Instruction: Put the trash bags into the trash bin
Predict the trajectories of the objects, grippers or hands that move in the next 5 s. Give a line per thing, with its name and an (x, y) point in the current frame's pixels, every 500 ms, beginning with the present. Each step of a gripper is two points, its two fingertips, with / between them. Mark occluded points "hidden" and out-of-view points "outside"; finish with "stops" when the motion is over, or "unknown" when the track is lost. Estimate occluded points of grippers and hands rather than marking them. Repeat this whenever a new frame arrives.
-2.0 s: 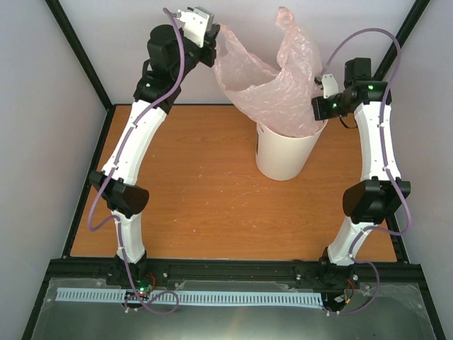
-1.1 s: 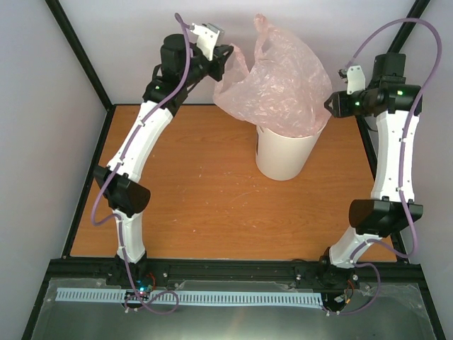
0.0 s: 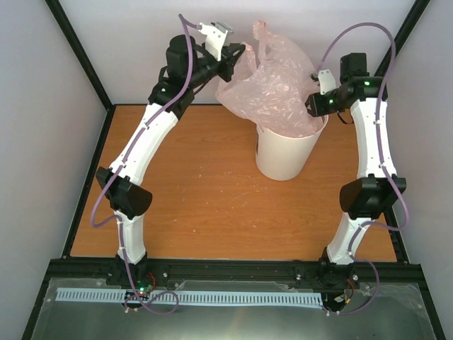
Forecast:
pink plastic trash bag: (275, 86) (274, 88) (273, 87) (275, 90) (284, 87) (285, 88) (281, 90) (258, 90) (252, 90) (253, 91) (256, 93)
white trash bin: (289, 135) (289, 135) (289, 135) (289, 135) (289, 135) (289, 135) (280, 135) (263, 135) (257, 135) stops
robot's left gripper: (245, 47)/(245, 47) (243, 46)/(243, 46) (245, 42)/(245, 42) (255, 44)/(255, 44) (277, 61)/(277, 61) (276, 58)/(276, 58) (261, 40)/(261, 40) (242, 47)/(242, 47) (235, 46)/(235, 46) (243, 54)/(243, 54) (254, 63)/(254, 63)
robot's right gripper: (304, 109)/(312, 107) (320, 112)/(333, 107) (306, 127)/(312, 122) (302, 125)/(307, 122) (335, 112)/(346, 109) (334, 115)/(343, 114) (320, 121)/(328, 121) (282, 145)/(288, 143) (304, 131)/(311, 128) (302, 95)/(312, 91) (287, 103)/(297, 98)

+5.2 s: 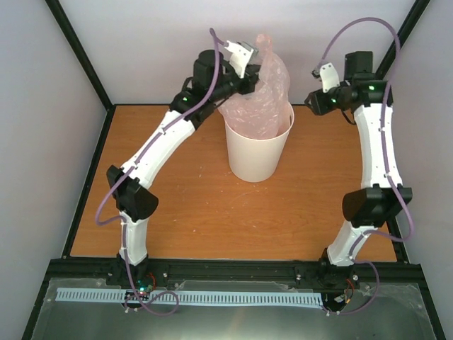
pink plastic trash bag: (258, 93) (267, 110) (262, 110) (252, 111) (255, 108) (254, 109) (251, 110) (247, 113) (243, 118) (241, 123) (242, 124)
robot's left gripper: (266, 70)/(266, 70) (283, 92)/(283, 92) (259, 78)/(259, 78) (234, 72)/(234, 72) (225, 79)/(225, 79) (229, 81)/(229, 81) (230, 79)/(230, 79) (223, 75)/(223, 75) (204, 91)/(204, 91) (200, 109)/(200, 109) (203, 113)/(203, 113)
robot's right gripper: (305, 103)/(317, 98) (307, 110)/(320, 103) (298, 104)/(312, 94) (258, 107)/(270, 91) (251, 121)/(260, 105) (255, 120)/(258, 114) (256, 122)/(260, 115) (260, 133)/(260, 133) (260, 151)/(261, 150) (259, 156)/(260, 155) (262, 159)/(263, 158)

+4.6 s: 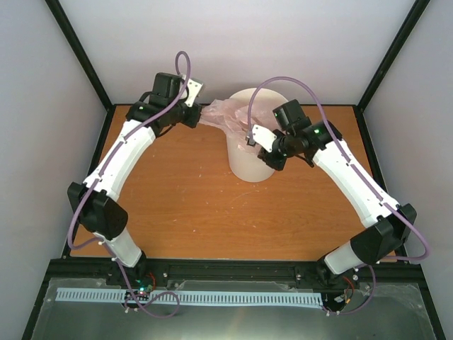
pink plastic trash bag: (241, 123) (242, 124) (243, 124) (245, 124) (247, 125) (253, 127) (260, 125) (258, 126) (256, 127) (253, 128) (253, 130)
robot's left gripper: (200, 110)/(200, 110) (204, 113)/(204, 113) (209, 110)/(209, 110) (211, 111)/(211, 111) (211, 111)/(211, 111) (211, 112)/(211, 112) (211, 113)/(211, 113) (211, 114)/(211, 114) (214, 118)/(214, 118) (214, 120)/(214, 120) (211, 122)/(211, 122)
robot's right gripper: (260, 157)/(260, 156) (263, 159)/(263, 158) (268, 156)/(273, 145) (258, 135)/(268, 121) (261, 123)/(262, 122) (293, 125)/(294, 125) (312, 137)/(313, 136) (294, 141)/(295, 141) (288, 150)/(288, 150) (276, 156)/(277, 156) (291, 164)/(305, 161)

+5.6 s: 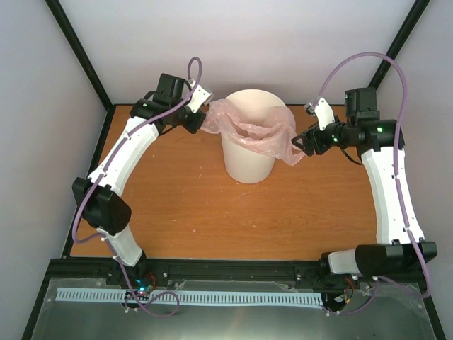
pink plastic trash bag: (254, 131) (254, 131) (253, 130) (252, 127) (253, 126) (254, 125) (256, 123) (256, 120) (253, 114) stops
robot's left gripper: (205, 118)/(205, 118) (193, 128)/(193, 128) (186, 113)/(197, 125) (198, 100)/(208, 117) (203, 108)/(209, 124) (206, 108)/(210, 127) (209, 99)/(209, 100) (213, 90)/(213, 90) (211, 87)/(211, 87) (213, 99)/(213, 99) (207, 116)/(207, 116)
robot's right gripper: (293, 141)/(310, 130) (290, 139)/(296, 134) (297, 128)/(298, 127) (296, 113)/(297, 112) (296, 109)/(296, 109) (295, 109)/(296, 109) (296, 108)/(296, 108) (294, 101)/(295, 101) (292, 92)/(293, 92) (283, 108)/(284, 108) (285, 121)/(285, 121)

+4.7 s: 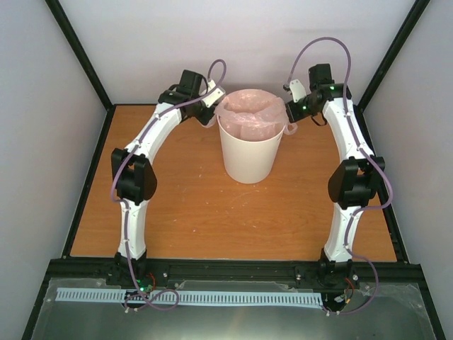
pink plastic trash bag: (252, 115) (248, 115) (248, 115) (249, 115) (249, 115) (247, 119) (246, 124) stops
robot's left gripper: (212, 112)/(212, 112) (200, 116)/(201, 117) (171, 120)/(184, 130) (193, 113)/(199, 130) (204, 122)/(208, 136) (203, 144)/(203, 144) (203, 159)/(203, 159) (206, 161)/(206, 162) (194, 148)/(201, 162) (197, 120)/(204, 128) (210, 137)/(210, 137)
robot's right gripper: (283, 115)/(283, 114) (291, 122)/(294, 121) (303, 123)/(312, 118) (288, 129)/(297, 118) (289, 122)/(295, 116) (291, 137)/(291, 137) (286, 154)/(286, 154) (282, 153)/(282, 153) (281, 149)/(289, 140) (289, 133)/(301, 125) (285, 138)/(286, 138)

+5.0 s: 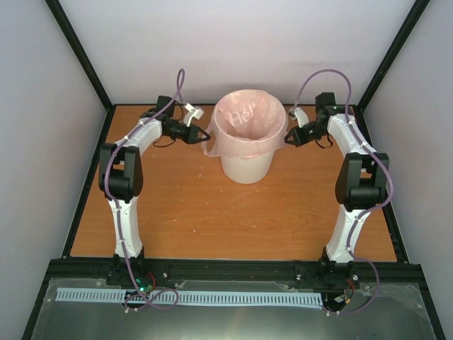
pink plastic trash bag: (248, 125) (248, 127) (249, 127) (249, 127) (246, 127) (229, 129) stops
white trash bin: (249, 137) (249, 136) (249, 136) (249, 136) (246, 136) (230, 138) stops
robot's left gripper: (210, 139)/(210, 139) (212, 158)/(212, 158) (191, 150)/(197, 153) (184, 135)/(191, 142) (177, 131)/(185, 140) (169, 120)/(180, 129) (171, 101)/(184, 110) (194, 104)/(207, 114) (193, 105)/(206, 116) (191, 103)/(204, 114) (190, 92)/(205, 103)
robot's right gripper: (285, 141)/(285, 141) (280, 154)/(282, 154) (291, 152)/(301, 147) (301, 121)/(313, 116) (285, 122)/(294, 117) (260, 159)/(267, 153) (273, 152)/(283, 145) (267, 161)/(277, 157) (265, 168)/(267, 167) (266, 165)/(274, 161) (281, 128)/(291, 123)

